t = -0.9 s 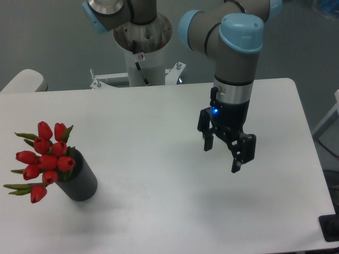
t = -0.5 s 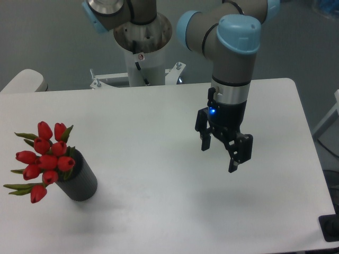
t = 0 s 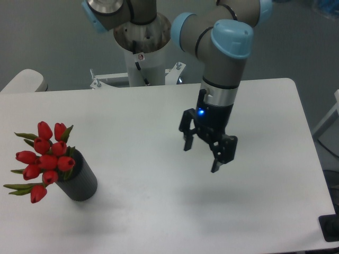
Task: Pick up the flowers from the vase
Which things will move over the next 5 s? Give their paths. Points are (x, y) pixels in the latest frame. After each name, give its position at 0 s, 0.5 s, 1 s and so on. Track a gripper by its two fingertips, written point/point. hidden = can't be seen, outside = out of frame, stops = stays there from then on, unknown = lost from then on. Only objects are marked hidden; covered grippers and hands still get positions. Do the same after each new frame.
red tulip bouquet: (47, 161) (47, 161) (47, 161) (47, 161) (47, 161) (47, 161) (46, 161) (43, 161) (42, 163) (41, 157) (38, 146)
gripper: (214, 170)/(189, 150) (168, 166)/(142, 145) (121, 162)/(97, 137) (87, 162)/(68, 135) (77, 168)/(59, 140) (72, 172)/(54, 144) (67, 174)/(51, 148) (59, 171)/(50, 155) (58, 170)/(51, 158) (59, 165)/(52, 153) (52, 156)/(43, 143)

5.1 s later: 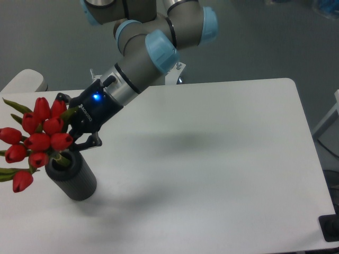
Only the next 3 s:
red tulip bouquet: (38, 143) (35, 134) (60, 126) (153, 156) (197, 167) (200, 170) (200, 170)
gripper: (52, 154)/(43, 141) (46, 149)/(35, 135) (65, 141)/(53, 127) (152, 168)/(138, 155) (197, 182)/(184, 172) (204, 183)/(191, 175) (205, 183)/(192, 175)

